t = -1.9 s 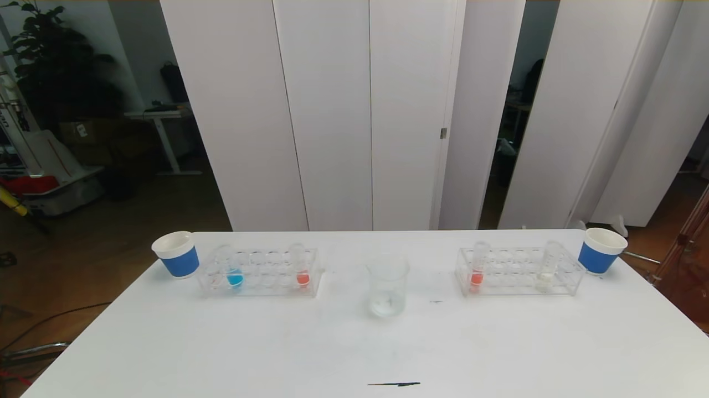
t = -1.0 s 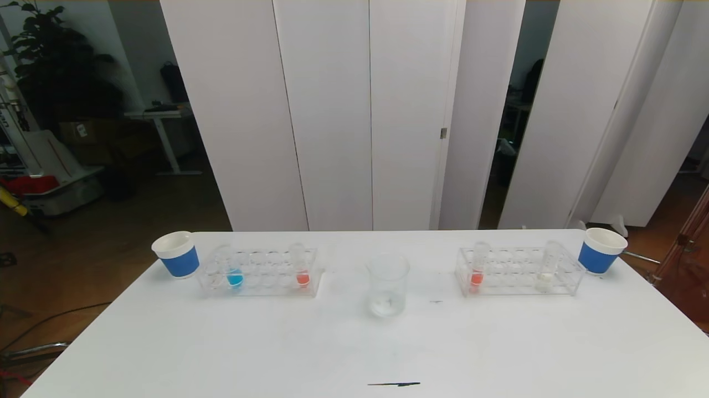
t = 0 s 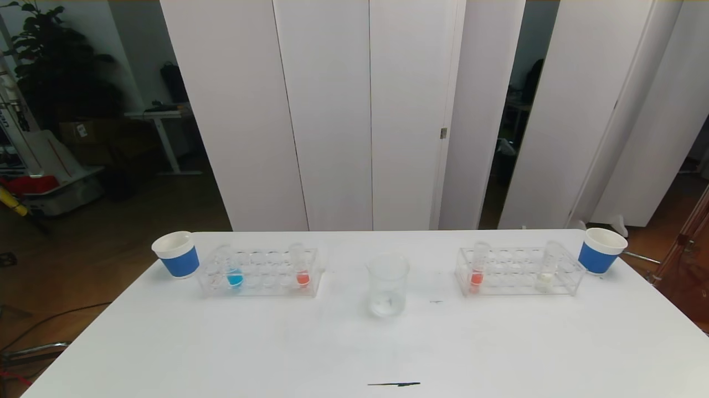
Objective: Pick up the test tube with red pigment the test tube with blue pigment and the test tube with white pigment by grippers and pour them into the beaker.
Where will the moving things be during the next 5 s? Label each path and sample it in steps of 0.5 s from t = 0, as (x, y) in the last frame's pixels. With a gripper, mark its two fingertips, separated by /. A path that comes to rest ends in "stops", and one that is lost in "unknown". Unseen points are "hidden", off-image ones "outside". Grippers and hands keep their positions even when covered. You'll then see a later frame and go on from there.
right gripper: outside outside outside (567, 216)/(627, 210) (522, 250)/(577, 245) (486, 260)/(536, 254) (464, 255)/(510, 249) (455, 256)/(499, 250) (452, 254)/(496, 248) (465, 250)/(489, 249) (467, 245)/(490, 244)

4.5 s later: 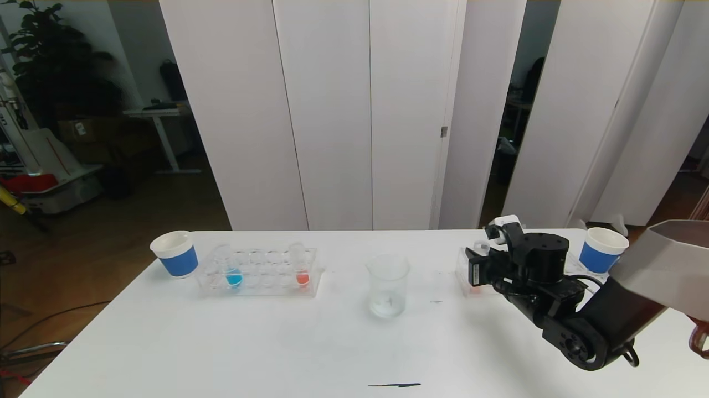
test tube with red pigment: (479, 266) (479, 261) (480, 255) (482, 222) (476, 187) (449, 166) (433, 175) (422, 189) (413, 193) (408, 199) (404, 202)
right gripper: (466, 250)/(489, 249) (467, 244)/(490, 244) (468, 238)/(492, 238) (470, 205)/(494, 205) (463, 169)/(487, 168) (434, 150)/(459, 147) (417, 164)/(440, 156) (404, 186)/(422, 173) (396, 196)/(404, 179) (392, 204)/(397, 185) (388, 212)/(389, 194)

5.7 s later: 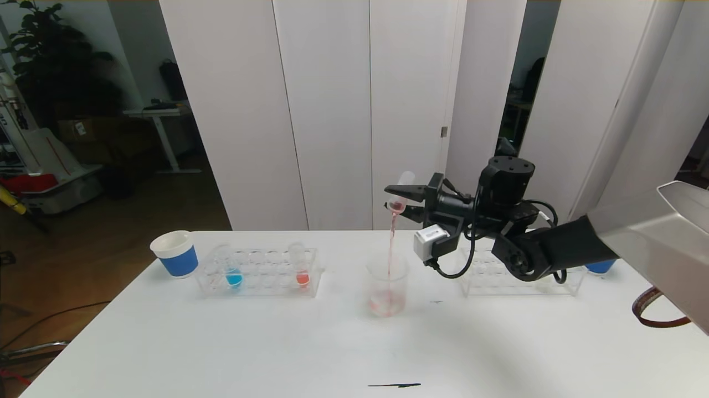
test tube with red pigment: (401, 192) (405, 188) (410, 183) (416, 177) (429, 172) (442, 179) (477, 178) (569, 144) (604, 172) (635, 204) (630, 220)
right gripper: (384, 205)/(384, 189) (390, 199)/(389, 183) (396, 193)/(394, 177) (402, 185)/(402, 170) (413, 166)/(425, 161) (427, 165)/(447, 164) (469, 160)/(490, 162) (562, 123)/(584, 127) (598, 152)/(620, 156) (630, 186)/(652, 190) (624, 201)/(646, 206)

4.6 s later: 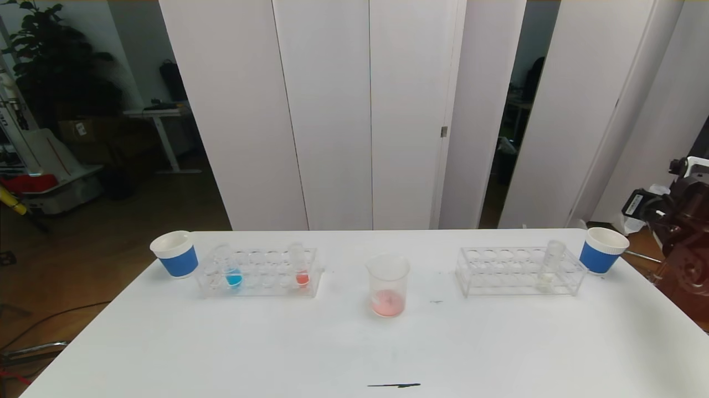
test tube with red pigment: (641, 210) (627, 223) (615, 233) (608, 239) stops
right gripper: (636, 192)/(658, 197) (621, 203)/(643, 208) (609, 210)/(636, 215) (600, 210)/(642, 216) (614, 189)/(658, 194) (627, 168)/(673, 173) (639, 149)/(687, 154) outside outside outside outside

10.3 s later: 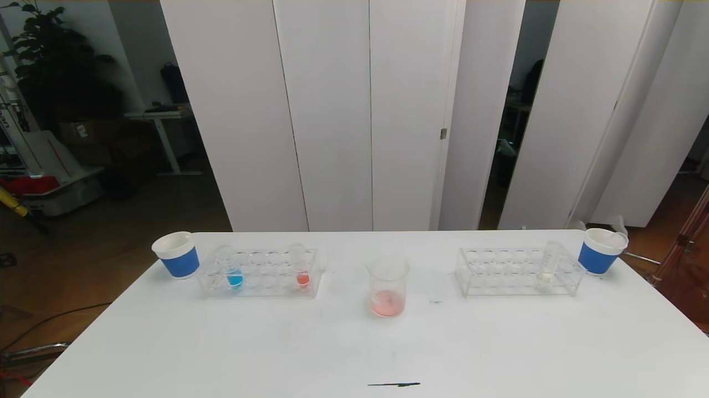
left gripper: outside outside (23, 197)/(84, 193) (99, 234)/(173, 232) (149, 256)/(213, 252) (175, 261)/(233, 257) (191, 256)/(244, 253) (193, 256)/(243, 252) (198, 256)/(241, 252) (207, 254)/(238, 251) (213, 253)/(235, 250)

